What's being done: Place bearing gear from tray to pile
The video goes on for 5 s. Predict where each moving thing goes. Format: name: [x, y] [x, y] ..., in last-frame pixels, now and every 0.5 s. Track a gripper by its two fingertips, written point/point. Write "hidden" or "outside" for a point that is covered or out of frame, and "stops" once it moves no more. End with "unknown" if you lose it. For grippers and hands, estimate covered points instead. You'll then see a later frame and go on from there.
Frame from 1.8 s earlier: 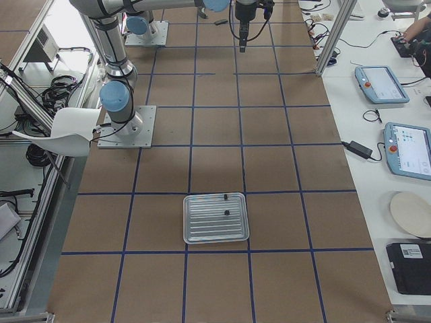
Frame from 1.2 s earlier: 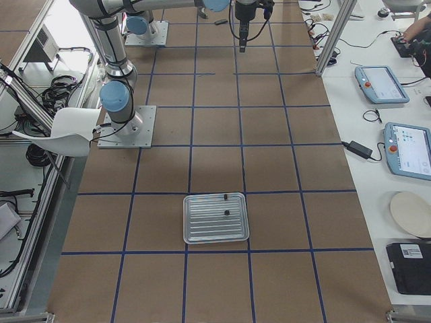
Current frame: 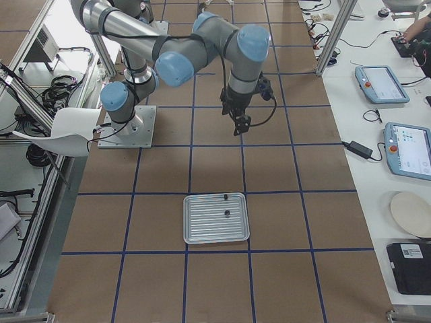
small black bearing gear: [226, 197] [226, 197] [226, 197] [226, 197] [226, 197] [226, 197] [226, 197] [227, 180] [229, 155] [235, 119] [243, 80]
robot's right gripper: [225, 119]/[236, 139] [214, 172]/[232, 189] [211, 190]/[229, 200] [215, 189]/[233, 193] [219, 194]/[236, 196] [221, 196]/[235, 197] [226, 197]/[230, 198] [226, 197]/[229, 197] [226, 164]/[229, 165] [237, 106]/[239, 107] [246, 71]/[247, 72]

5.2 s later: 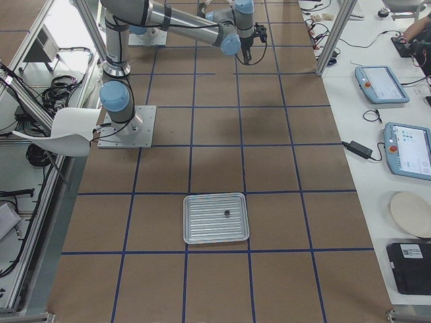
small black bearing gear: [246, 63] [245, 67] [244, 71] [244, 71] [244, 71] [244, 71] [244, 71] [245, 70] [247, 58] [240, 38] [233, 19]
small black bearing gear: [227, 213] [227, 213] [227, 213] [227, 213] [227, 213] hidden hidden hidden hidden hidden [232, 97]
robot's left gripper: outside outside outside [238, 10]/[238, 18] [244, 44]/[244, 54] [245, 62]/[246, 73] [244, 69]/[246, 78] [245, 73]/[245, 75] [246, 59]/[247, 60] [242, 30]/[243, 31] [232, 15]/[232, 17]
robot's right gripper: [245, 63]/[246, 64] [245, 62]/[245, 64] [247, 59]/[250, 68] [248, 78]/[255, 93] [236, 142]/[242, 162] [227, 190]/[234, 210] [225, 203]/[231, 221] [226, 210]/[230, 220] [228, 210]/[230, 215] [231, 166]/[232, 171] [231, 111]/[231, 115]

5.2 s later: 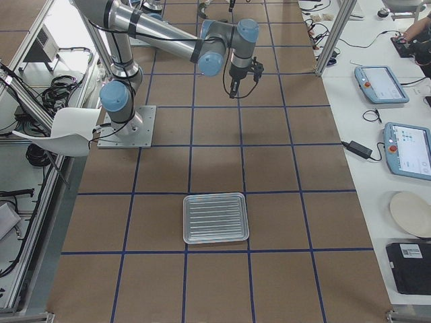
small black bearing gear: [232, 97] [234, 87] [237, 77] [238, 73] [238, 73] [238, 73] [238, 73] [238, 73] [239, 71] [241, 67] [242, 62]
robot's left gripper: [229, 13]/[229, 14] [227, 10]/[226, 13] [232, 3]/[230, 10] [238, 7]/[236, 15] [240, 23]/[240, 32] [243, 43]/[237, 52] [243, 62]/[235, 70] [241, 69]/[233, 76] [241, 71]/[235, 77] [239, 73]/[237, 75] [242, 65]/[241, 66]
robot's right gripper: [233, 92]/[232, 96] [238, 72]/[237, 74] [241, 67]/[239, 71] [248, 58]/[244, 69] [250, 50]/[246, 63] [243, 41]/[240, 54] stops

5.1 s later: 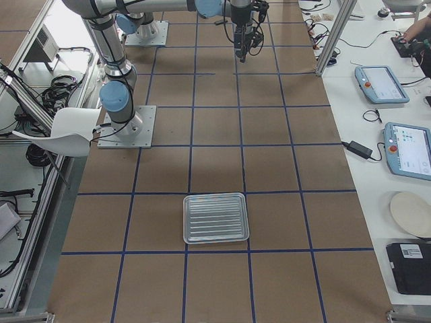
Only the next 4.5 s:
robot's left gripper: [243, 61]/[242, 62] [243, 28]/[243, 29] [237, 16]/[236, 17] [230, 13]/[229, 14] [226, 14]/[225, 15] [225, 14]/[225, 16] [229, 9]/[228, 15] [236, 6]/[235, 13] outside outside

